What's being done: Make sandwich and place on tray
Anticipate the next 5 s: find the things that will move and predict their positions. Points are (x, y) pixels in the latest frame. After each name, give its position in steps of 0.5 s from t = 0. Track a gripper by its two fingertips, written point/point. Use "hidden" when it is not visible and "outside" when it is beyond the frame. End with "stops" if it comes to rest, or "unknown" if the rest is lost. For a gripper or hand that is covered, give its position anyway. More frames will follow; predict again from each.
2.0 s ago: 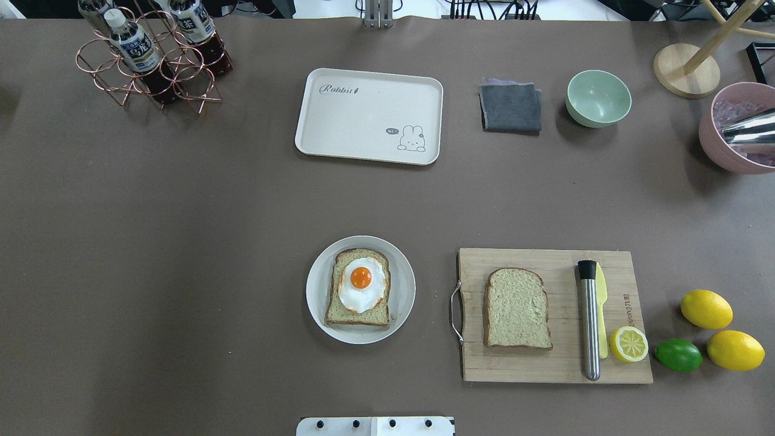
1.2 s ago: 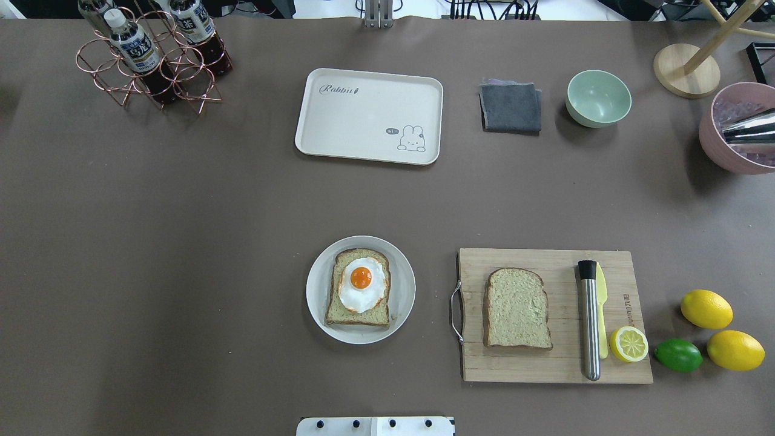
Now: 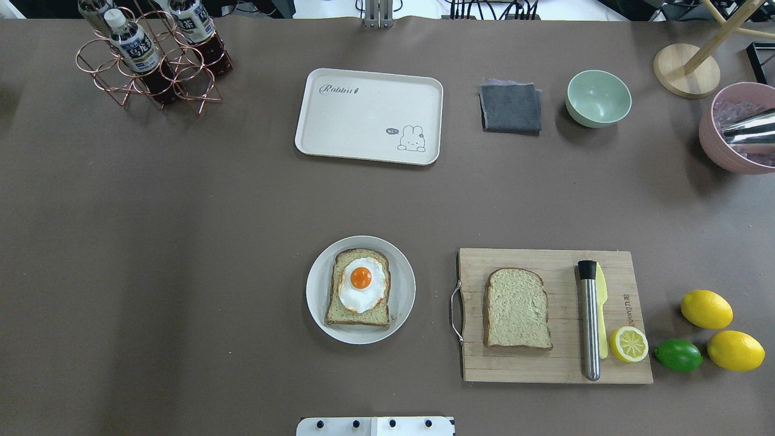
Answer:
robot's right gripper: outside outside outside outside outside (772, 205)/outside (661, 203)/(704, 213) (572, 241)/(612, 250) (526, 275)/(561, 283) (529, 295)/(561, 301) (529, 306)/(557, 311)

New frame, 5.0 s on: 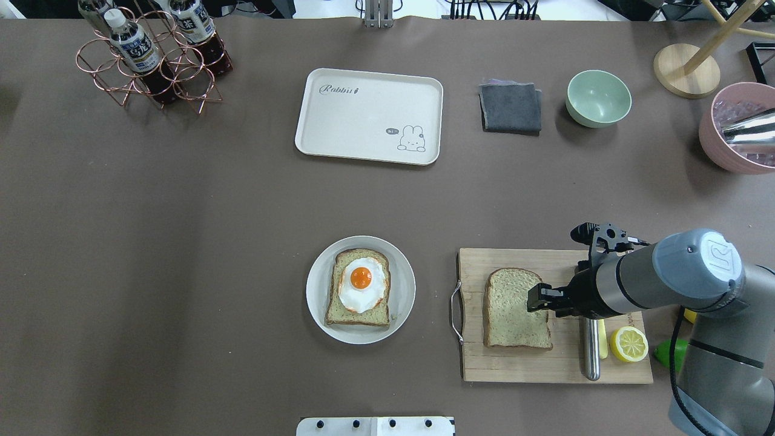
plain bread slice: (517, 309) (518, 309) (513, 306) (461, 287) (402, 268) (366, 284) (359, 281) stops
robot's left gripper: outside outside outside outside outside outside outside outside outside outside (0, 187)/(45, 185)
robot's right gripper: (529, 306)/(557, 311) (533, 311)/(549, 313) (536, 308)/(539, 309) (507, 271)/(510, 272) (426, 271)/(428, 272) (385, 288)/(388, 288) (382, 284)/(385, 285) (382, 289)/(385, 289) (373, 282)/(406, 289) (418, 230)/(462, 243) (495, 209)/(540, 220)

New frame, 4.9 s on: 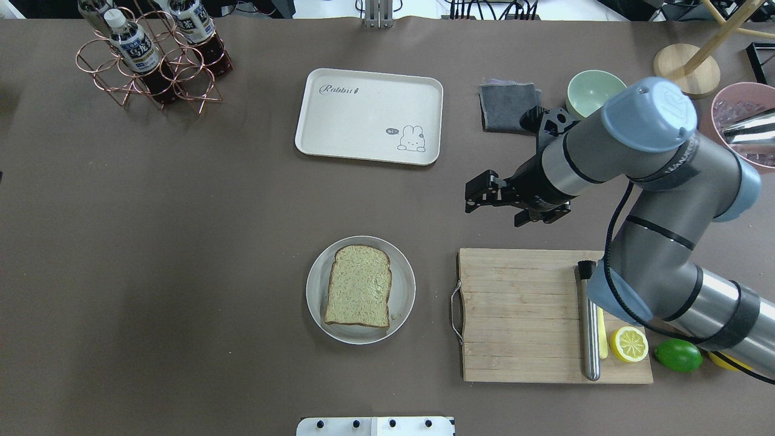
plain bread slice: (358, 287) (358, 287) (358, 287) (358, 287) (358, 287) (358, 287) (360, 286) (364, 285) (369, 277) (368, 258) (359, 196)
round white plate: (361, 289) (361, 289) (361, 289) (361, 289) (361, 289) (361, 289) (362, 289) (366, 288) (369, 281) (369, 261) (359, 199)
robot's left gripper: outside/(1, 183) (103, 198)/(147, 197) (201, 245)/(247, 238) (258, 280)/(305, 271) (281, 275)/(320, 271) (297, 280)/(320, 278) (307, 287)/(323, 286) (315, 288)/(316, 288) (316, 279)/(317, 279) (320, 268)/(321, 268) (305, 208)/(306, 208)
robot's right gripper: (472, 210)/(516, 222) (545, 214)/(589, 221) (591, 216)/(635, 220) (622, 214)/(665, 216) (632, 220)/(675, 221) (635, 219)/(679, 221) (640, 218)/(684, 220) (643, 217)/(687, 220) (647, 213)/(692, 217) (654, 212)/(699, 216) (661, 209)/(705, 214)

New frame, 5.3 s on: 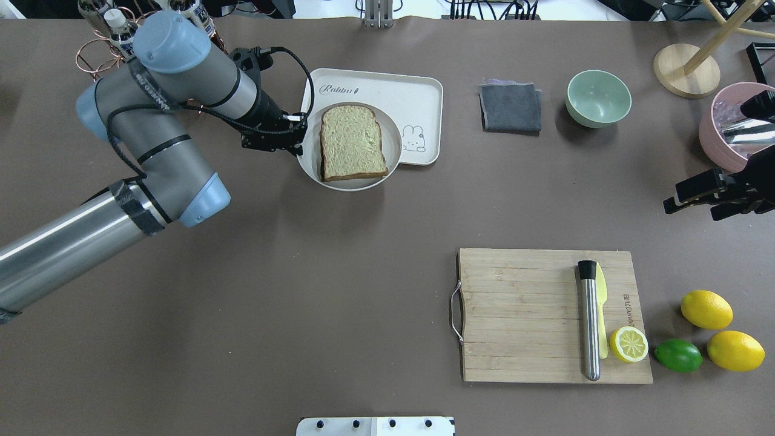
plain bread slice: (352, 143) (363, 103) (372, 94) (374, 97) stops
round white plate: (350, 145) (360, 106) (368, 96) (371, 100) stops
bread slice with fried egg: (352, 145) (363, 105) (372, 96) (374, 99) stops
robot's left gripper: (300, 152)/(301, 152) (312, 112)/(313, 112) (321, 100)/(322, 100) (327, 105)/(327, 105) (315, 104)/(331, 100) (266, 95)/(296, 85) (158, 97)/(191, 93) (4, 105)/(44, 112) outside outside outside
robot's right gripper: (667, 208)/(712, 214) (671, 207)/(716, 213) (669, 207)/(715, 213) (672, 207)/(718, 214) (685, 209)/(731, 216) (703, 199)/(750, 206) (754, 195)/outside outside outside outside outside

